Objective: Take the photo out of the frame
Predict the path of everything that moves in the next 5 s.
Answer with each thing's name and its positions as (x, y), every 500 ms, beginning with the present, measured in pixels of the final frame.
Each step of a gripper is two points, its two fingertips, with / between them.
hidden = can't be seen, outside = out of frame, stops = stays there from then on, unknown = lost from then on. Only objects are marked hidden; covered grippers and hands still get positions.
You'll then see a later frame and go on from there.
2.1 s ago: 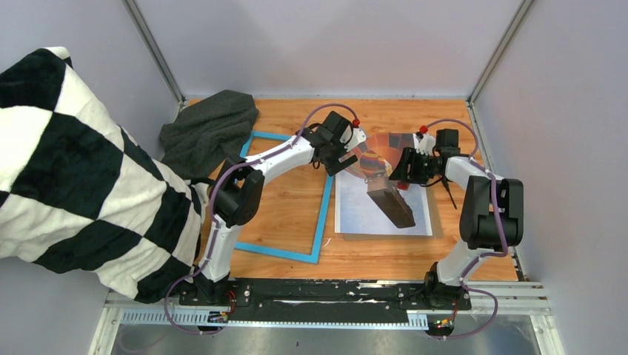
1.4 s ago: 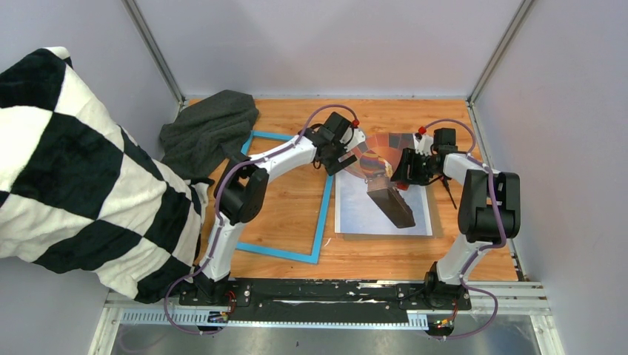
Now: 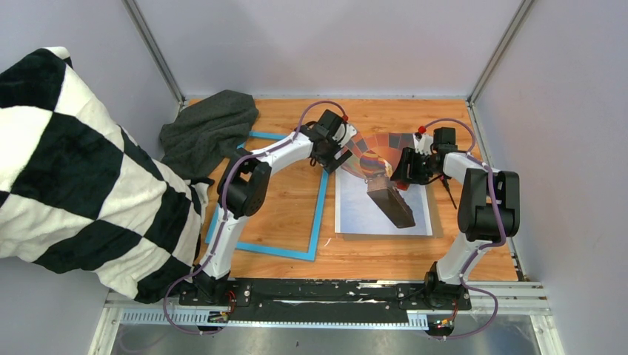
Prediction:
robot's left gripper: (315, 149)/(331, 168) (312, 149)/(329, 166) (326, 142)/(343, 159) (334, 169)/(346, 184) (337, 178)/(350, 191) (334, 180)/(349, 192) (334, 185)/(350, 195) stops
robot's right gripper: (392, 179)/(404, 182) (392, 179)/(404, 182) (396, 172)/(410, 173) (403, 170)/(417, 172) (407, 171)/(421, 174) (408, 174)/(423, 176) (413, 178)/(427, 181) (413, 181)/(428, 184) (413, 180)/(427, 184) (414, 177)/(427, 182) (415, 173)/(426, 178)

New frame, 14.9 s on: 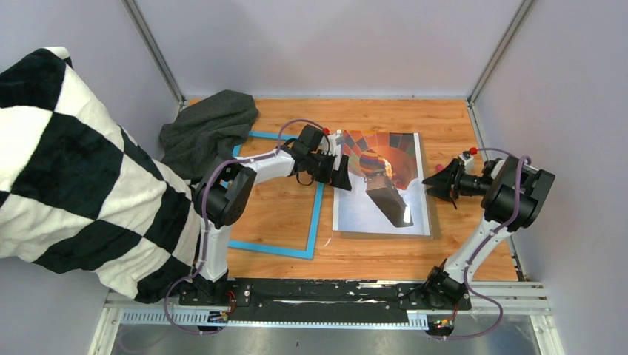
clear plastic sheet: (383, 182) (384, 181) (385, 181) (385, 180) (381, 167) (352, 157) (354, 186) (354, 189) (352, 191) (341, 191) (330, 190)
robot's left gripper: (335, 183)/(352, 188) (336, 185)/(353, 189) (336, 185)/(353, 191) (332, 174)/(349, 185) (285, 145)/(301, 161) (244, 170)/(260, 187) (247, 173)/(261, 191) (247, 175)/(261, 195) stops
robot's right gripper: (422, 181)/(425, 190) (423, 177)/(421, 184) (419, 181)/(419, 181) (421, 185)/(421, 185) (424, 153)/(424, 153) (390, 151)/(390, 151) (385, 176)/(385, 176) (390, 181)/(390, 181) (382, 182)/(384, 184) (370, 186)/(375, 189) (360, 189)/(368, 192)

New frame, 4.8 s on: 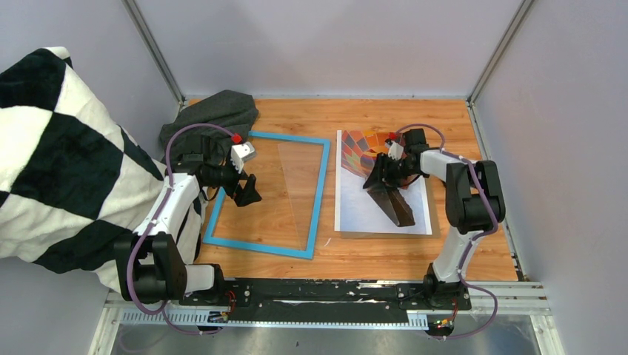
clear plastic sheet: (335, 190) (319, 190) (306, 190) (302, 190) (302, 190) (300, 190) (291, 191) (280, 191) (274, 192) stops
robot's right gripper: (364, 187)/(371, 190) (350, 192)/(359, 194) (342, 197)/(352, 197) (341, 198)/(351, 197) (346, 197)/(358, 195) (341, 201)/(352, 198) (331, 207)/(342, 202) (323, 211)/(333, 205) (314, 220)/(323, 213) (319, 215)/(328, 206) (352, 193)/(363, 185)

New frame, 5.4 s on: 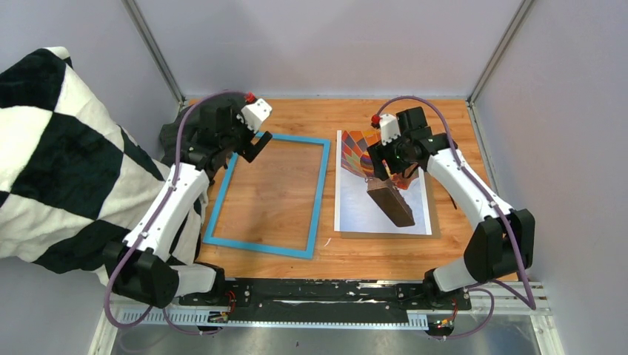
robot's left gripper: (233, 122)/(257, 143) (256, 98)/(285, 115) (325, 156)/(342, 173) (335, 171)/(355, 183) (335, 178)/(357, 190) (332, 186)/(354, 198) (334, 189)/(357, 200) stops
robot's right gripper: (376, 175)/(392, 164) (396, 168)/(420, 159) (386, 173)/(407, 165) (385, 185)/(405, 180) (390, 186)/(411, 182) (396, 185)/(417, 183) (399, 185)/(421, 184) (403, 187)/(425, 188) (407, 188)/(429, 189) stops

